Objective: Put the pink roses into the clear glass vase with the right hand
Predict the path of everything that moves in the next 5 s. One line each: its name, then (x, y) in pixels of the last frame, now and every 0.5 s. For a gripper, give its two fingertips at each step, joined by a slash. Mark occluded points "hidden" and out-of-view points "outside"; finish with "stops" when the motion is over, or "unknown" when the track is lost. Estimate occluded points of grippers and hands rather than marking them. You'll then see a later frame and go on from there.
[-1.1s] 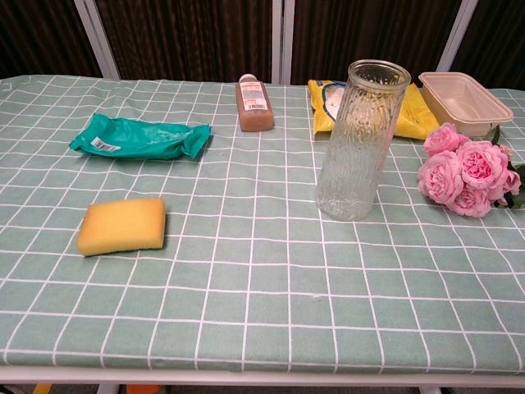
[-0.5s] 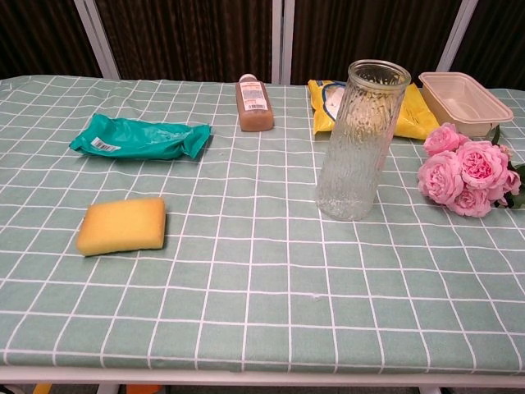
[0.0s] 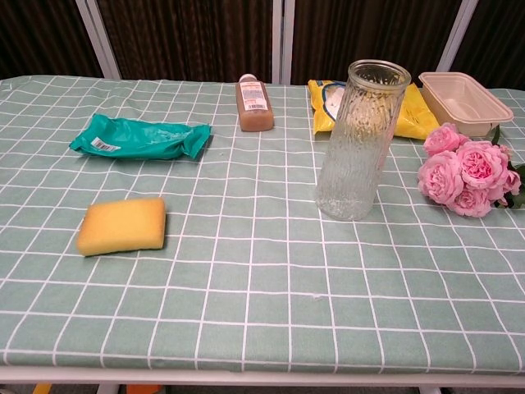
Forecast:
pink rose bouquet: (473, 171) (473, 171) (470, 171) (468, 169) (477, 149) (486, 129) hidden hidden (386, 21) (390, 31) (408, 29)
right gripper: outside (471, 117)/(523, 191) (438, 131)/(486, 205) (425, 138)/(469, 204) (443, 119)/(473, 180) (459, 99)/(481, 161) outside outside outside outside outside

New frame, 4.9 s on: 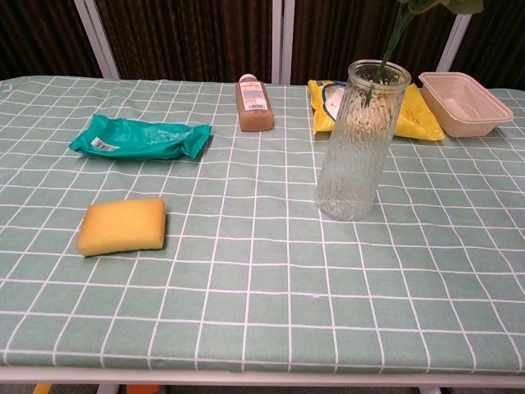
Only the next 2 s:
pink rose bouquet: (406, 25) (417, 48) (402, 49) (389, 49) (389, 49)
right gripper: outside outside (404, 0)/(400, 8) (428, 0)/(426, 12) outside

